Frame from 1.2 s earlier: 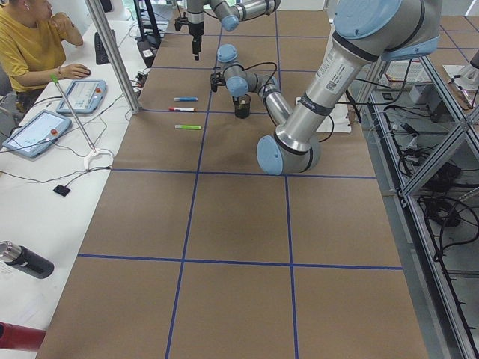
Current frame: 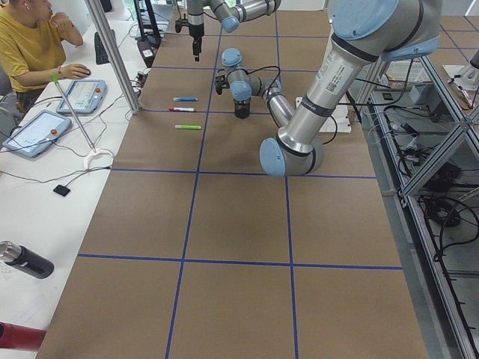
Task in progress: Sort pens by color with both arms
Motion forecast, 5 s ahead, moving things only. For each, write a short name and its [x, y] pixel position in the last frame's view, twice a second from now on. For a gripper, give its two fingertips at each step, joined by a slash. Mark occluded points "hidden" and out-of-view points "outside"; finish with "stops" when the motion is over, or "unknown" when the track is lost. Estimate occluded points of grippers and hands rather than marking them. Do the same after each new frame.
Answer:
yellow highlighter pen: hidden hidden hidden hidden hidden [183, 102] [176, 113] [167, 127] [168, 131] [172, 134] [175, 135]
black mesh pen cup: [242, 106] [242, 106] [242, 105] [240, 104] [236, 102] [233, 101] stops
robot's left gripper: [242, 106]/[242, 101] [243, 104]/[242, 101] [243, 99]/[243, 96] [232, 93]/[232, 90] [213, 89]/[212, 86] [194, 98]/[193, 95] [179, 113]/[177, 110] [173, 128]/[171, 125] [178, 128]/[176, 125] [184, 131]/[180, 119] [192, 130]/[190, 115]

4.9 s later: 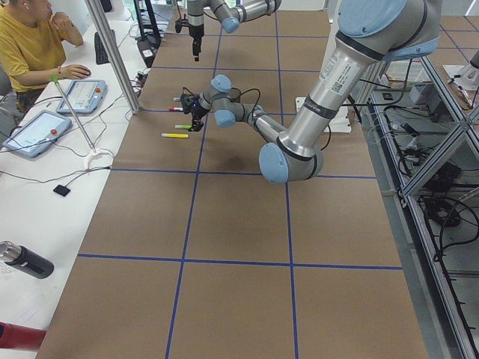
robot's left gripper: [191, 131]/[188, 115] [195, 129]/[196, 116] [183, 147]/[191, 134] [164, 189]/[178, 174] [155, 234]/[172, 214] [158, 252]/[173, 228] [163, 246]/[176, 220] [167, 239]/[180, 214] [174, 241]/[187, 215] stops
robot's right gripper: [197, 62]/[199, 54] [201, 58]/[202, 50] [208, 47]/[208, 39] [218, 26]/[216, 18] [229, 5]/outside [234, 0]/outside stops

